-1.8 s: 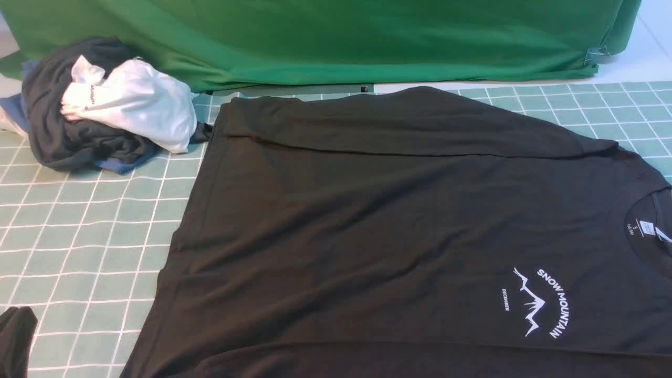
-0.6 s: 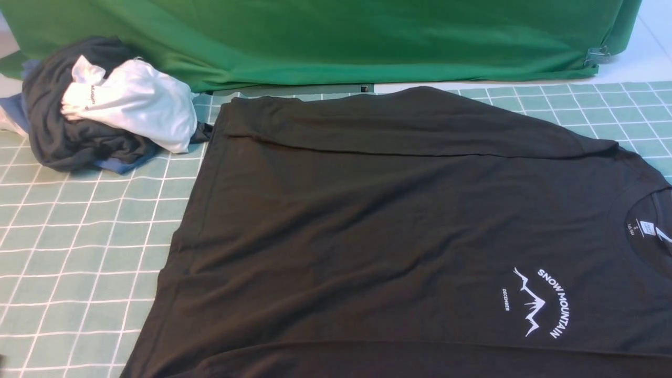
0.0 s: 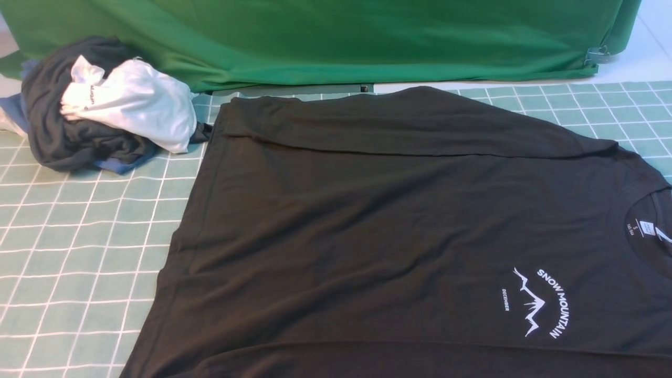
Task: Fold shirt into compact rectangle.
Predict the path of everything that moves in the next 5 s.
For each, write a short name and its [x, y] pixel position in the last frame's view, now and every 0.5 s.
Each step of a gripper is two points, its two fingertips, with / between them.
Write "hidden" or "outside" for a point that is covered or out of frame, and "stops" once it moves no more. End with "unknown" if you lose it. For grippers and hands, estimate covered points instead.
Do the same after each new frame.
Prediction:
robot's left gripper: outside [100, 281]/[101, 280] outside [159, 371]/outside outside outside outside outside outside outside [177, 377]/outside
robot's right gripper: outside outside [612, 230]/[613, 230] [584, 238]/[585, 237] stops

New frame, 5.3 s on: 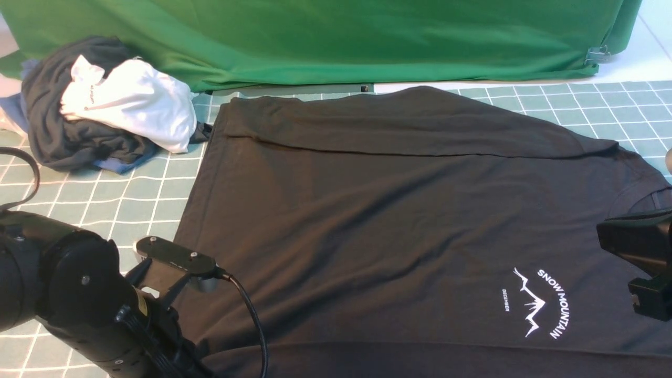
robot's left gripper: outside outside [157, 355]/[158, 356] outside [160, 364]/outside [176, 377]/outside [206, 221]/[207, 221] [223, 146]/[224, 147] [232, 128]/[233, 128] [198, 113]/[227, 128] [210, 102]/[212, 102]
robot's right gripper: [582, 240]/[587, 237] [582, 240]/[587, 237] [581, 240]/[588, 236] [581, 241]/[588, 237] [581, 241]/[588, 237] [581, 241]/[588, 237] [580, 230]/[588, 226] [580, 227]/[588, 223] [579, 232]/[588, 226] [581, 270]/[594, 262] [582, 276]/[600, 265]

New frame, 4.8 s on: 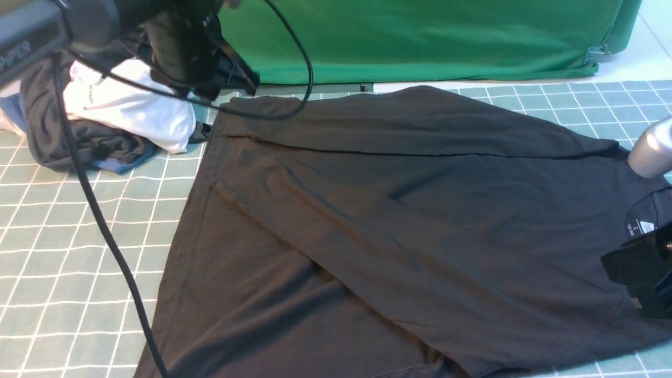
robot's left gripper: [193, 97]/[209, 102] [219, 115]/[233, 115] [228, 140]/[265, 132] [248, 131]/[253, 130] [240, 107]/[243, 107] [239, 165]/[242, 165] [231, 268]/[235, 268] [174, 283]/[216, 289] [198, 232]/[244, 241] [207, 258]/[246, 269] [227, 270]/[230, 271]
robot's right gripper: [582, 275]/[599, 265] [582, 276]/[600, 265] [580, 272]/[598, 261] [580, 272]/[598, 260] [577, 249]/[595, 238] [602, 210]/[623, 198] [601, 210]/[624, 198] [601, 213]/[625, 200] [601, 217]/[625, 204] stops

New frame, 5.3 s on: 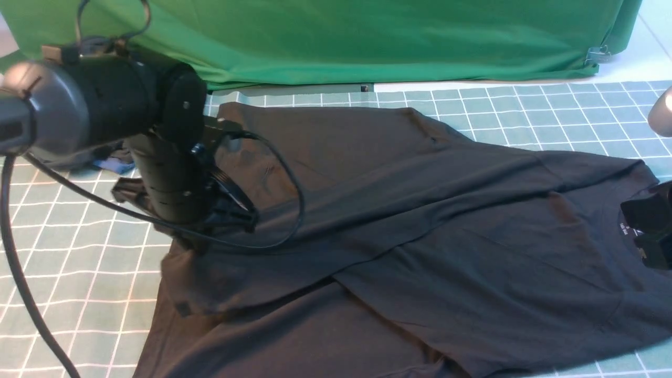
black long-sleeve shirt: [403, 254] [403, 254] [403, 254] [401, 255] [398, 257] [396, 260] [395, 262] [397, 255] [399, 228] [398, 199] [394, 189]
robot's left gripper: [198, 250]/[202, 251] [167, 239]/[191, 245] [140, 328]/[182, 329] outside outside outside outside outside [146, 208]/[149, 208] [174, 119]/[176, 119] [190, 115]/[192, 115]
robot's right gripper: [602, 220]/[626, 208] [602, 220]/[626, 207] [602, 220]/[626, 207] [602, 221]/[626, 207] [573, 289]/[586, 275] outside outside outside [529, 271]/[531, 268] [476, 150]/[478, 148] [435, 142]/[437, 139]

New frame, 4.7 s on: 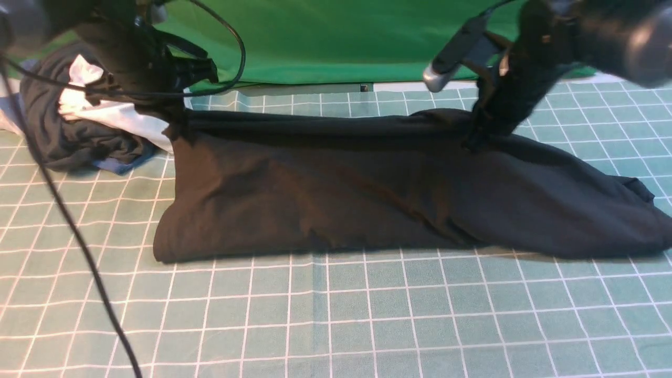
robot's left gripper: [182, 122]/[184, 121] [186, 118]/[192, 117] [175, 104]/[198, 102] [332, 166]/[332, 166] [295, 112]/[296, 112] [256, 101]/[257, 101] [236, 232]/[237, 232] [237, 234]/[237, 234] [235, 239]/[236, 239] [224, 193]/[225, 194] [224, 197]/[225, 197]
robot's right gripper: [454, 136]/[456, 134] [428, 147]/[439, 136] [456, 86]/[465, 79] [499, 48]/[499, 48] outside [638, 124]/[641, 124] [615, 206]/[655, 214] [629, 221]/[632, 221] [650, 214]/outside [637, 160]/outside [593, 187]/[598, 186]

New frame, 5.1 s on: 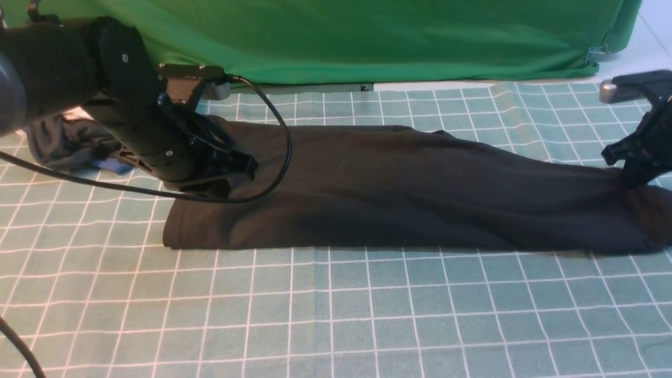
black long-sleeve shirt: [401, 193] [410, 191] [410, 191] [413, 192] [416, 192] [418, 190] [408, 186] [361, 187] [345, 190] stops
robot's left gripper: [224, 197]/[225, 197] [223, 202]/[224, 203] [221, 210]/[222, 210] [207, 182]/[208, 182] [165, 167]/[166, 168] [135, 160]/[136, 161] [146, 153]/[147, 153] [152, 153]/[153, 153] [153, 151]/[154, 152] [154, 150]/[155, 150] [243, 175]/[244, 175]
robot's right gripper: [599, 177]/[601, 177] [608, 160]/[619, 158] [649, 151]/outside [615, 185]/[659, 191] [622, 205]/[626, 206] outside [489, 86]/[493, 86] [255, 142]/[259, 142] [186, 202]/[212, 205] [225, 122]/[248, 118] [401, 83]/[402, 83]

